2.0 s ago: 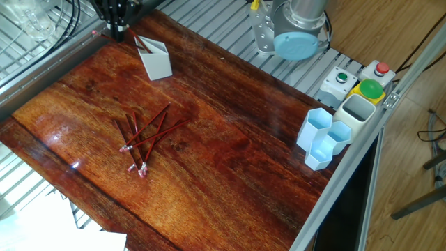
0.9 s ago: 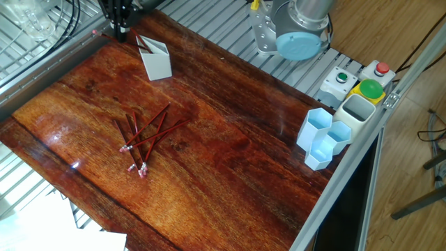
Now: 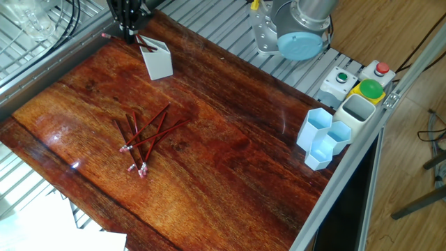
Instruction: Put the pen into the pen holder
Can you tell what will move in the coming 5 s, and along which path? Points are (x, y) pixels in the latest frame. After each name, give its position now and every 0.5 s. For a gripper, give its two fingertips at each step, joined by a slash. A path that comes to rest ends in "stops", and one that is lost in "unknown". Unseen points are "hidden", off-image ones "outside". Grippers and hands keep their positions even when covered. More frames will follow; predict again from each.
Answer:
gripper: (130, 43)/(129, 43) (128, 41)/(128, 40) (135, 42)/(131, 40) (139, 43)/(133, 40) (140, 43)/(133, 39) (139, 35)/(131, 31) (135, 23)/(127, 19) (139, 16)/(132, 13) (138, 14)/(134, 12) (140, 15)/(132, 11) (140, 20)/(133, 16)

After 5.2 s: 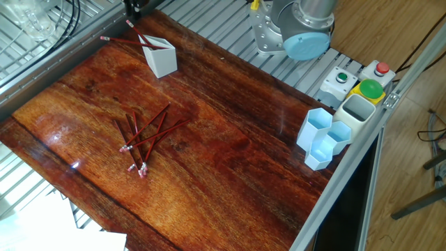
gripper: (139, 20)/(131, 16) (136, 21)/(131, 18) (137, 21)/(129, 17) (131, 31)/(120, 26) (120, 39)/(111, 33) (122, 40)/(114, 33) (121, 41)/(113, 33) (122, 42)/(114, 34) (120, 45)/(113, 37) (117, 46)/(114, 43) (116, 42)/(116, 42)

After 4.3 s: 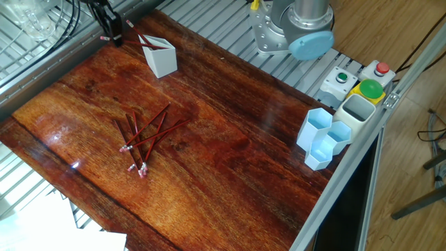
red pencil with pink eraser: (135, 43) (136, 39) (136, 35) (133, 32) (123, 28) (118, 32) (116, 35) (119, 32) (121, 30) (122, 32) (120, 36)
gripper: (119, 46)/(112, 39) (116, 44)/(115, 43) (116, 40)/(116, 40) (114, 37)/(114, 37) (107, 33)/(107, 33) (100, 36)/(100, 36) (96, 37)/(96, 37) (102, 34)/(102, 34) (106, 29)/(106, 29) (107, 30)/(107, 29) (106, 35)/(105, 35)

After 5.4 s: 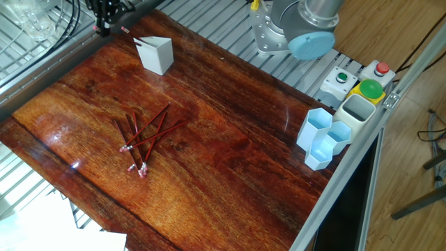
red pencil with pink eraser: (118, 37) (121, 37) (124, 37) (128, 31) (128, 27) (129, 25) (132, 27) (133, 28) (133, 29) (132, 30) (137, 41)
gripper: (104, 34)/(103, 34) (104, 33)/(103, 33) (109, 36)/(109, 36) (115, 27)/(114, 27) (116, 18)/(115, 18) (118, 19)/(117, 18) (122, 21)/(122, 21) (124, 22)/(123, 22) (124, 23)/(123, 22) (124, 23)/(122, 23) (130, 25)/(121, 22)

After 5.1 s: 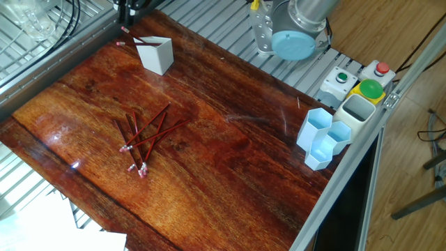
red pencil with pink eraser: (139, 44) (139, 44) (139, 44) (139, 44) (139, 44) (139, 44) (139, 44) (139, 42) (139, 39) (138, 29) (134, 23)
gripper: (131, 25)/(121, 22) (133, 25)/(121, 22) (129, 31)/(115, 27) (126, 41)/(111, 37) (134, 42)/(120, 39) (134, 43)/(121, 40) (132, 46)/(120, 42) (128, 48)/(120, 46) (125, 44)/(123, 44) (123, 33)/(122, 32) (119, 19)/(119, 19)

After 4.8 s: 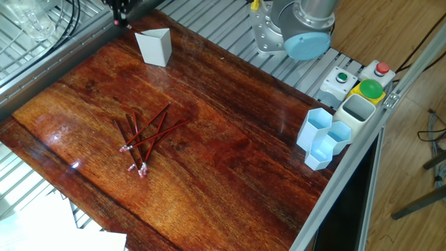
red pencil with pink eraser: (137, 26) (130, 19) (130, 18) (131, 20) (133, 22) (135, 25) (136, 25) (137, 26) (138, 27) (135, 31) (135, 32)
gripper: (122, 27)/(122, 27) (117, 16)/(117, 15) (116, 13)/(116, 13) (119, 17)/(119, 17) (122, 18)/(122, 18) (122, 18)/(122, 18) (123, 19)/(123, 18) (126, 20)/(125, 20) (127, 21)/(126, 21) (133, 23)/(125, 20) (136, 24)/(127, 21)

